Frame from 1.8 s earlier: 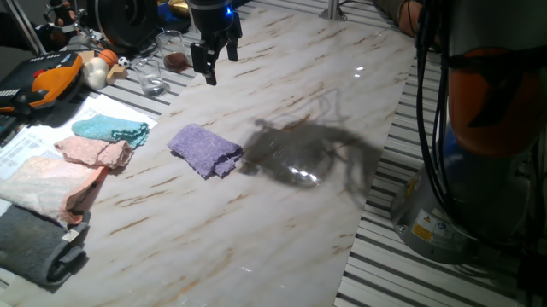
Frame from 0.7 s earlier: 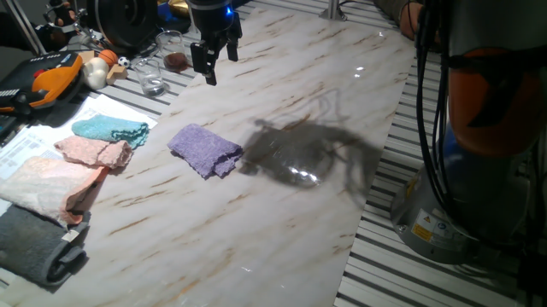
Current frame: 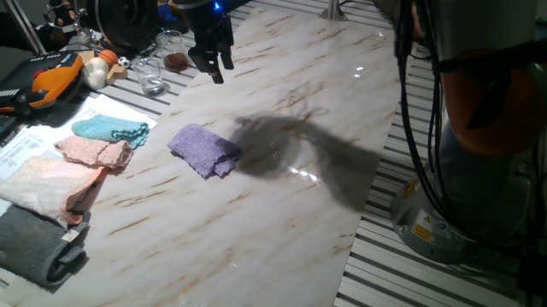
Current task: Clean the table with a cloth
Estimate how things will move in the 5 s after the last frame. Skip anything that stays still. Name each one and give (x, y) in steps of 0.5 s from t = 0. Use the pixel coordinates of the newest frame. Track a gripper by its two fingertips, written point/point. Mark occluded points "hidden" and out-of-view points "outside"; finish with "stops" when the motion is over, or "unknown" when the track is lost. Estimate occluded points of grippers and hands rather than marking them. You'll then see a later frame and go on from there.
gripper: (219, 81)/(229, 68) (222, 78)/(226, 74) (224, 76)/(224, 76) (224, 76)/(224, 76) (223, 76)/(223, 76) (205, 86)/(209, 84) (184, 111)/(196, 98) (177, 125)/(190, 113) (186, 143)/(198, 131) (194, 148)/(205, 135) (195, 150)/(206, 137)

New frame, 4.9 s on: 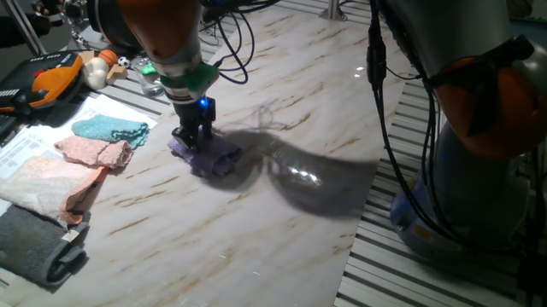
purple cloth: (205, 152) (205, 153) (206, 154) (204, 153) (205, 150) (213, 142) (224, 131) (231, 126) (235, 125) (236, 124) (241, 118)
gripper: (195, 150)/(206, 137) (199, 146)/(203, 141) (201, 144)/(202, 143) (199, 145)/(200, 144) (200, 142)/(201, 142) (209, 135)/(210, 134) (220, 127)/(220, 126) (230, 122)/(231, 121) (231, 123)/(231, 122) (230, 123)/(231, 123) (235, 117)/(236, 117)

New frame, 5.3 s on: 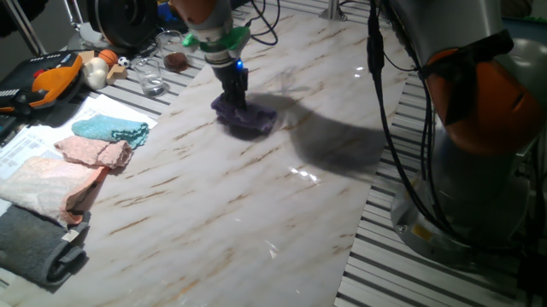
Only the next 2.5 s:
purple cloth: (244, 114) (252, 102) (240, 105) (238, 119) (239, 125) (239, 125)
gripper: (242, 108)/(242, 108) (249, 99)/(250, 99) (235, 101)/(235, 101) (234, 110)/(234, 110) (234, 115)/(238, 110) (246, 106)/(250, 102)

